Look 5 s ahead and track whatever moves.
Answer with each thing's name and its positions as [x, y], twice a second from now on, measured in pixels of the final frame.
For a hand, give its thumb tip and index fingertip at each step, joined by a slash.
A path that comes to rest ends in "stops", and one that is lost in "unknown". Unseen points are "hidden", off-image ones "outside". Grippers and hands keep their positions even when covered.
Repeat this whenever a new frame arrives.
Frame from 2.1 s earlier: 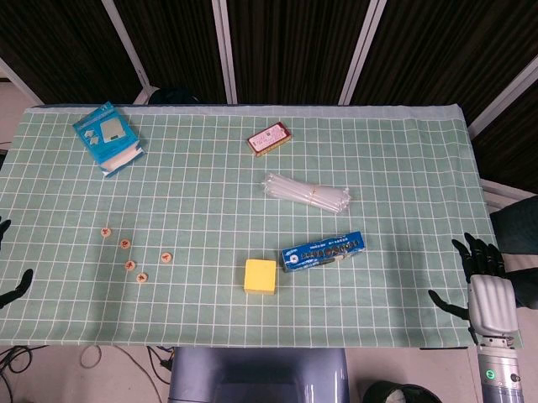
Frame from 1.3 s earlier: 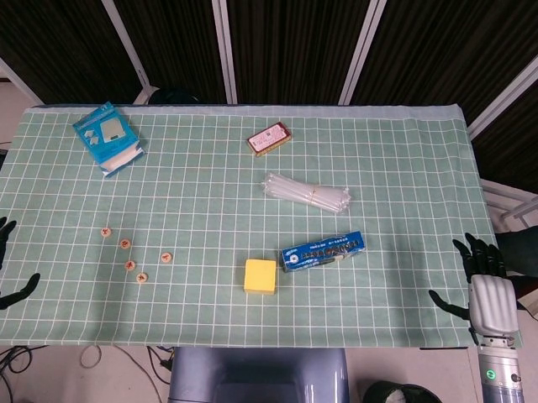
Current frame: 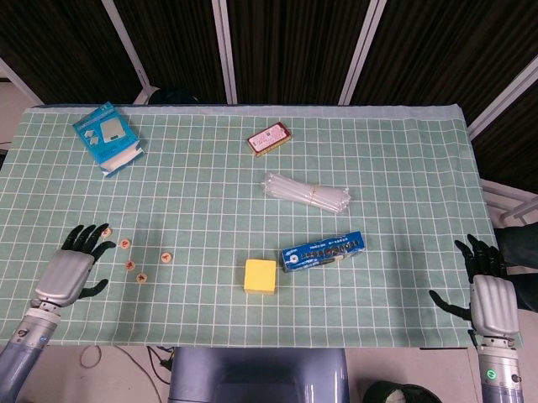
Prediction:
round wooden chess piece: [142, 278] [142, 278] [142, 278] [142, 278] [138, 276] [127, 268] [122, 264] [126, 263] stops
left robot hand: [107, 280]/[114, 245] [124, 287]/[131, 264] [134, 287]/[140, 268] [139, 286]/[144, 271] [135, 282]/[140, 269] [125, 274]/[129, 261] [120, 269]/[124, 257] [124, 269]/[127, 257] stops

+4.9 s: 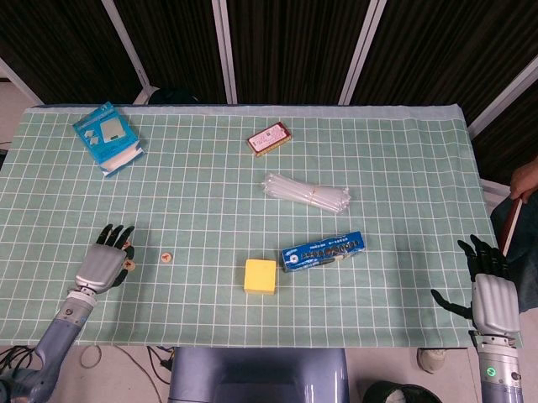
left robot hand: [126, 270]/[130, 258] [128, 270]/[133, 258] [126, 270]/[131, 258] [128, 274]/[133, 257] [129, 274]/[133, 258] [130, 273]/[136, 256] [138, 268]/[145, 245] [156, 261]/[164, 238] [166, 264]/[175, 247] stops
human hand: [525, 201]/[513, 197] [521, 188]/[510, 184] [518, 195]/[507, 190] [519, 191]/[508, 186] [518, 192]/[507, 188] [516, 188]/[506, 184] [514, 186]/[505, 180] [512, 189]/[502, 184] [512, 188]/[502, 183] [516, 190]/[505, 185] [515, 191]/[505, 186]

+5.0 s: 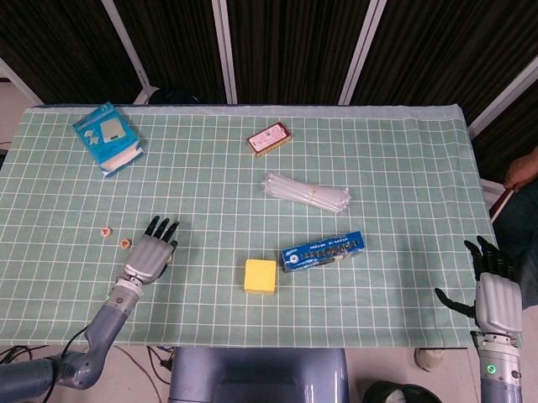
round wooden chess piece: [166, 258] [165, 257] [164, 257] hidden [124, 260] stops
left robot hand: [166, 264]/[173, 250] [164, 264]/[171, 250] [163, 264]/[170, 250] [154, 261]/[161, 245] [131, 265]/[136, 251] [122, 269]/[128, 256] [125, 271]/[131, 258] [127, 271]/[132, 258] [126, 271]/[132, 258] [122, 265]/[128, 248] [113, 253]/[119, 228]

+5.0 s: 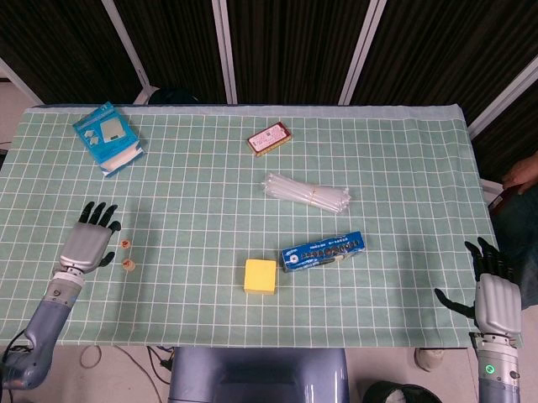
round wooden chess piece: [125, 243] [125, 243] [125, 243] [125, 244] [124, 244] [120, 244] [120, 258] [123, 263] stops
left robot hand: [113, 253]/[119, 228] [119, 250]/[125, 228] [124, 250]/[128, 235] [124, 251]/[128, 238] [123, 250]/[127, 238] [119, 251]/[122, 238] [118, 264]/[123, 252] [122, 269]/[127, 257] [120, 268]/[125, 253] [112, 265]/[118, 246] [97, 251]/[102, 231]
human hand: [519, 193]/[504, 186] [516, 192]/[505, 187] [510, 192]/[505, 185] [510, 199]/[508, 190] stops

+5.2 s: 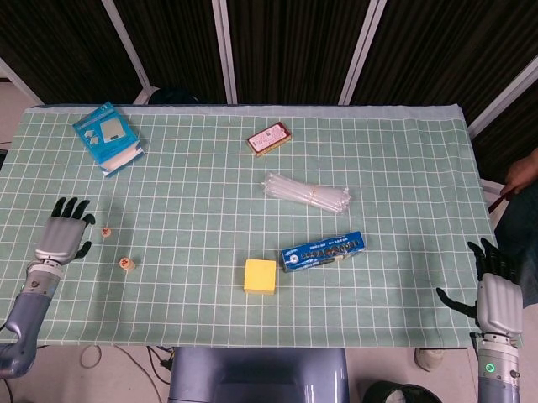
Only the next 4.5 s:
round wooden chess piece: [106, 232] [106, 232] [106, 232] [104, 234] [104, 235] [113, 241] [123, 255] [125, 262] stops
left robot hand: [90, 243]/[93, 222] [100, 238]/[103, 221] [106, 239]/[108, 226] [104, 240]/[107, 228] [104, 241]/[107, 229] [114, 247]/[117, 235] [123, 261]/[128, 249] [124, 267]/[130, 256] stops
human hand: [507, 199]/[501, 193] [508, 199]/[502, 193] [508, 199]/[502, 193] [505, 193]/[495, 187] [501, 192]/[487, 189] [508, 206]/[497, 207] [521, 212]/[509, 215] outside outside outside

